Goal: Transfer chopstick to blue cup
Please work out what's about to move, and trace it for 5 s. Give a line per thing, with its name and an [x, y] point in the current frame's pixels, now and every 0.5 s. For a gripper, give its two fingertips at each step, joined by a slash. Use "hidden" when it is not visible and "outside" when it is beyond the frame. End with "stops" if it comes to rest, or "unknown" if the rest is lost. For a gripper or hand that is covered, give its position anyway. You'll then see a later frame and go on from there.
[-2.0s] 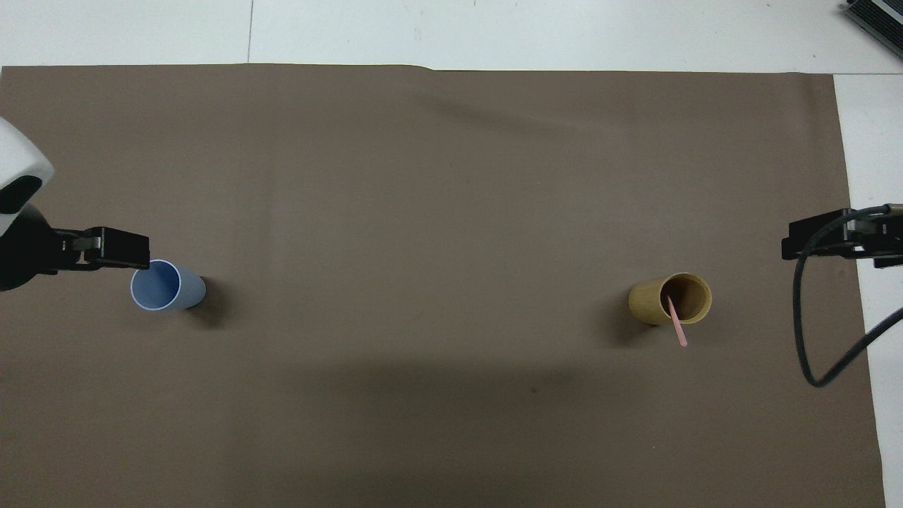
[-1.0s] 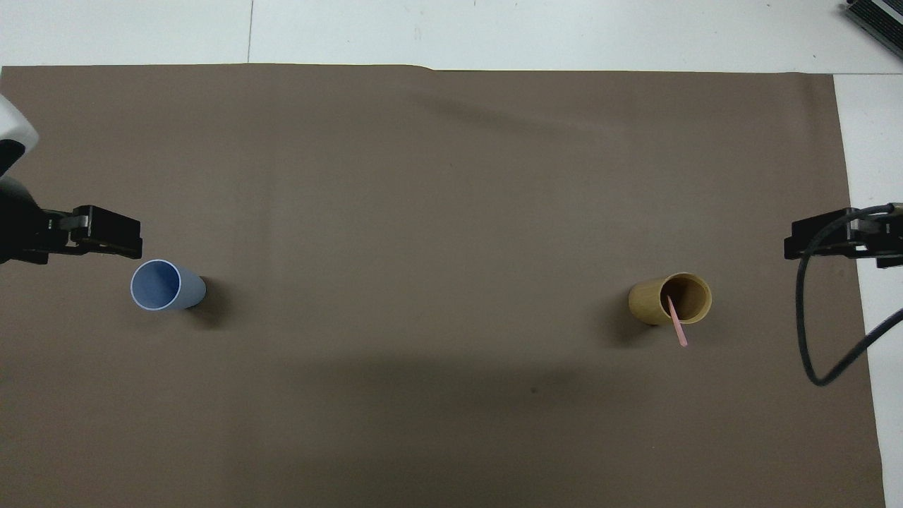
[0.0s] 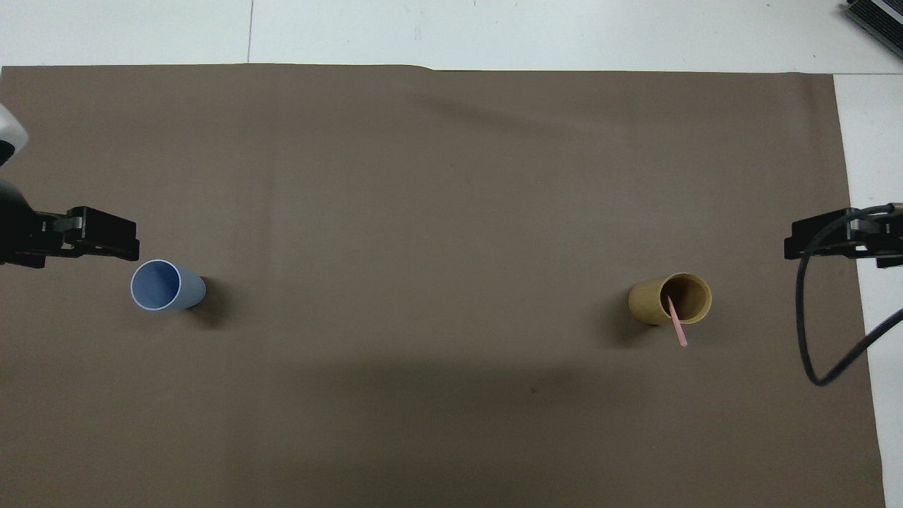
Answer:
blue cup: [168, 286] [168, 286] [168, 286] [168, 286] [168, 286] [168, 286] [168, 286] [171, 283] [329, 291] [372, 306] [378, 312]
robot's left gripper: [128, 249]/[39, 257] [108, 246]/[18, 257] [117, 260]/[37, 264] [129, 255]/[65, 256] [150, 268]/[94, 262] [143, 273]/[92, 265] [141, 279]/[126, 276] [152, 274]/[149, 273] [307, 287]/[304, 287] [360, 306]/[357, 306] [364, 307]/[351, 308]

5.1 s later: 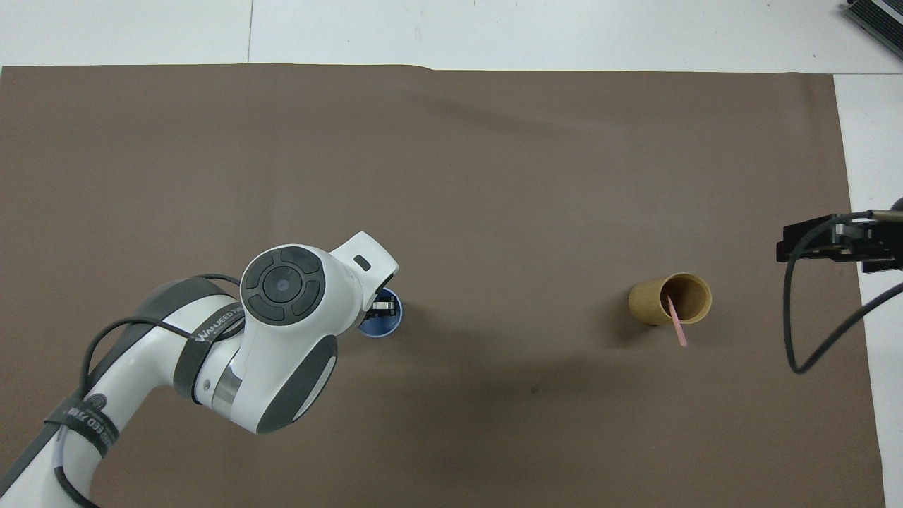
pink chopstick: [674, 316] [674, 316] [674, 316] [674, 315] [670, 312] [671, 306] [685, 304] [687, 306] [655, 291] [570, 299] [450, 313]
robot's left gripper: [369, 307]/[345, 308] [373, 299]/[317, 302] [267, 255]/[199, 261] [217, 250]/[146, 254] [182, 244]/[104, 247] [183, 248]/[104, 251] [169, 259]/[89, 263] [155, 267]/[72, 272] [153, 275]/[71, 280] [149, 275]/[67, 282] [141, 275]/[58, 283]
robot's right gripper: [869, 261]/[787, 250] [799, 288]/[729, 278] [726, 309]/[667, 303] [697, 326]/[661, 323] [686, 329]/[676, 328] [686, 327]/[680, 327] [719, 327]/[713, 327] [720, 327]/[713, 326] [692, 314]/[686, 312] [618, 319]/[612, 314] [466, 326]/[461, 319]

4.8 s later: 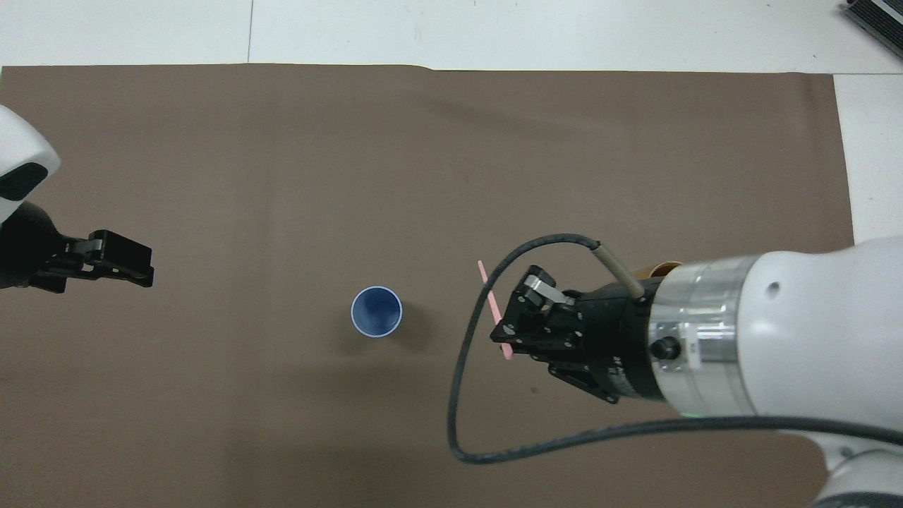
pink chopstick: [495, 309] [389, 319] [365, 323] [353, 325] hidden hidden [374, 343] stops
robot's right gripper: [508, 336]/[502, 330] [393, 316]/[389, 308] [342, 315]/[339, 308] [352, 338]/[350, 331] [365, 348]/[363, 341] [373, 353]/[364, 330] [387, 368]/[360, 305] [487, 324]/[448, 264] [660, 275]/[600, 233] [788, 231]/[711, 209] [842, 201]/[761, 187]

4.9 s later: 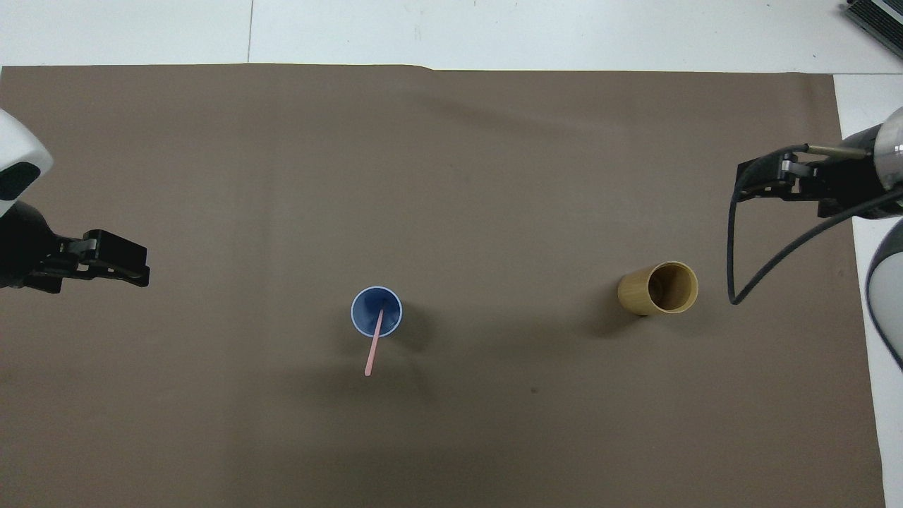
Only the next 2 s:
robot's right gripper: [824, 205]/[744, 190] [859, 203]/[775, 191] [853, 233]/[768, 225] [844, 247]/[761, 239] [836, 248]/[755, 240]

